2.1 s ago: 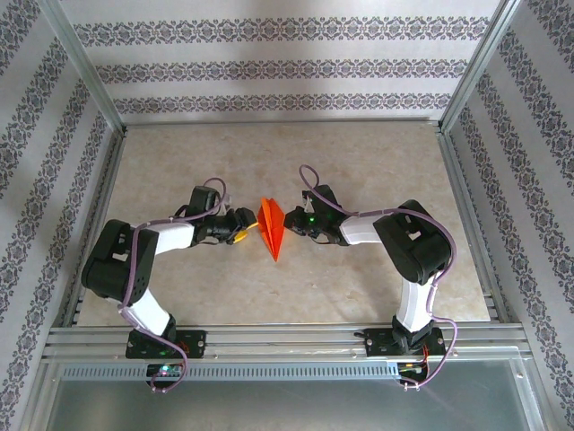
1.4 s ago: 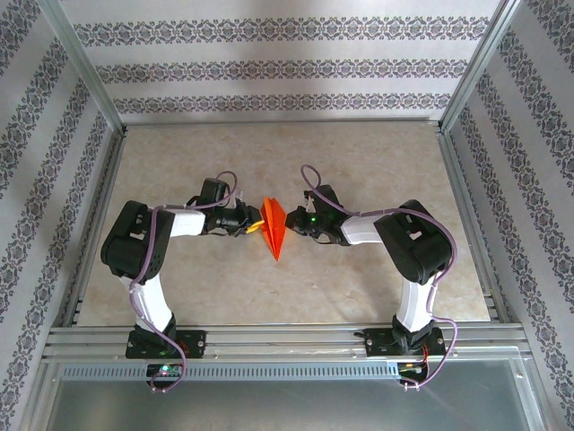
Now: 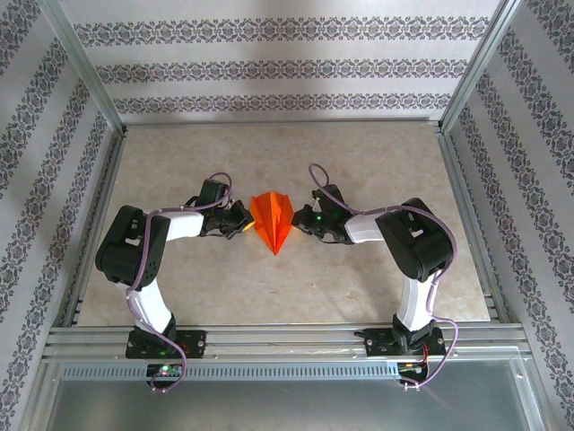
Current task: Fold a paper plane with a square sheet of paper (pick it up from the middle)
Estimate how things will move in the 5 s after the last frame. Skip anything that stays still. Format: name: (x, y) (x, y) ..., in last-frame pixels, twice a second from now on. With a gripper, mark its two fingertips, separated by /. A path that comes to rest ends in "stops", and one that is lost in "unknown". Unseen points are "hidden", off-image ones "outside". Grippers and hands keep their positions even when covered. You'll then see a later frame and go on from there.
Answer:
orange paper plane: (273, 218) (274, 220) (274, 221) (274, 221) (274, 221) (274, 221) (274, 221) (274, 222) (274, 220) (274, 216) (272, 205)
robot's left gripper: (253, 222)/(253, 222) (251, 225)/(256, 221) (256, 231)/(262, 226) (264, 234)/(269, 230) (270, 229)/(275, 226) (271, 234)/(278, 232) (269, 239)/(281, 237) (269, 237)/(283, 235) (267, 234)/(278, 234) (267, 230)/(271, 230) (267, 218)/(268, 218)
robot's right gripper: (292, 222)/(292, 222) (290, 223)/(290, 223) (290, 222)/(290, 222) (290, 222)/(290, 222) (290, 222)/(290, 222) (290, 222)/(290, 222) (289, 222)/(290, 223) (288, 222)/(290, 223) (286, 220)/(291, 223) (293, 214)/(304, 221) (300, 216)/(312, 223)

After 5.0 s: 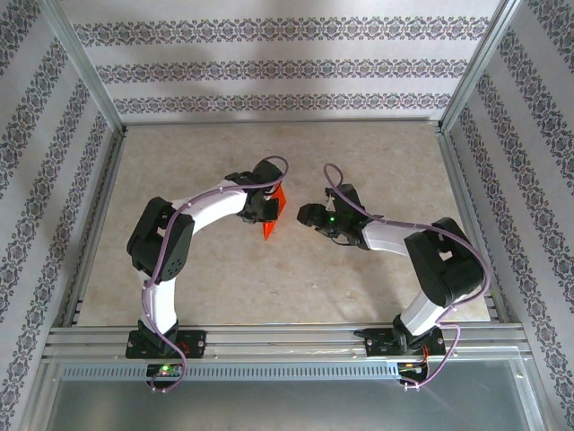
orange paper plane: (272, 205) (269, 190) (268, 185) (268, 185) (268, 184) stops
robot's left gripper: (267, 218)/(268, 218) (262, 196)/(264, 196) (262, 196)/(266, 196) (263, 196)/(268, 196) (261, 197)/(269, 197) (260, 195)/(269, 196) (258, 179)/(270, 178) (201, 172)/(228, 166) (133, 218)/(165, 204) (150, 212)/(181, 204) (165, 205)/(196, 203)
robot's right gripper: (299, 216)/(312, 223) (313, 214)/(332, 220) (315, 215)/(335, 220) (315, 216)/(335, 221) (315, 217)/(335, 222) (315, 218)/(335, 222) (317, 216)/(337, 222) (345, 190)/(375, 196) (385, 199)/(418, 207) (384, 206)/(417, 210) (370, 202)/(400, 201)

